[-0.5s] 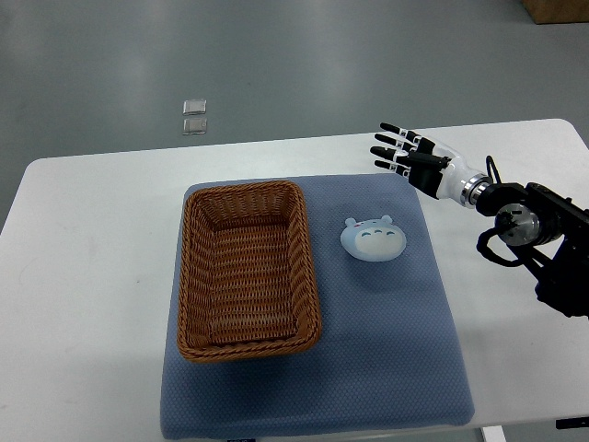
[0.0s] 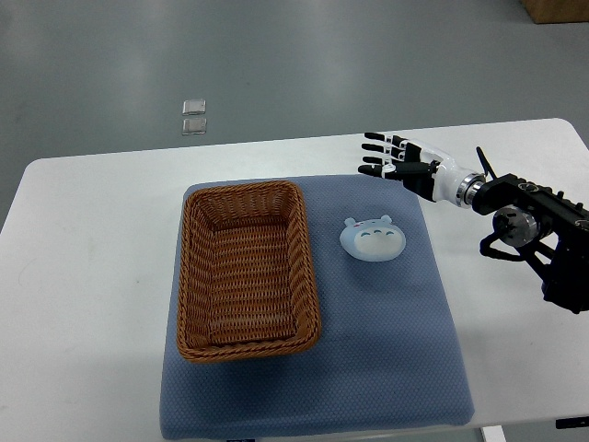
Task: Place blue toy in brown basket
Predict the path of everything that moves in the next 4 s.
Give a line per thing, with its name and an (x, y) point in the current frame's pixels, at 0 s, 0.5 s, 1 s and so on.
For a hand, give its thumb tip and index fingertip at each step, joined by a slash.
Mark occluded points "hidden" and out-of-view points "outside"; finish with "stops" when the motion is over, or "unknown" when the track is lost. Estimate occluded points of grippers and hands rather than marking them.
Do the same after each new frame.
light blue plush toy: (373, 240) (373, 240) (373, 240) (371, 235) (370, 228) (276, 195) (213, 254) (243, 256) (273, 259)
five-fingered robot hand: (384, 169)/(359, 169) (387, 209)/(356, 185) (390, 249)/(353, 201) (381, 247)/(353, 206) (370, 235)/(354, 208) (279, 201)/(259, 173) (217, 264)/(190, 238) (278, 216)/(252, 206) (341, 168)/(315, 173)

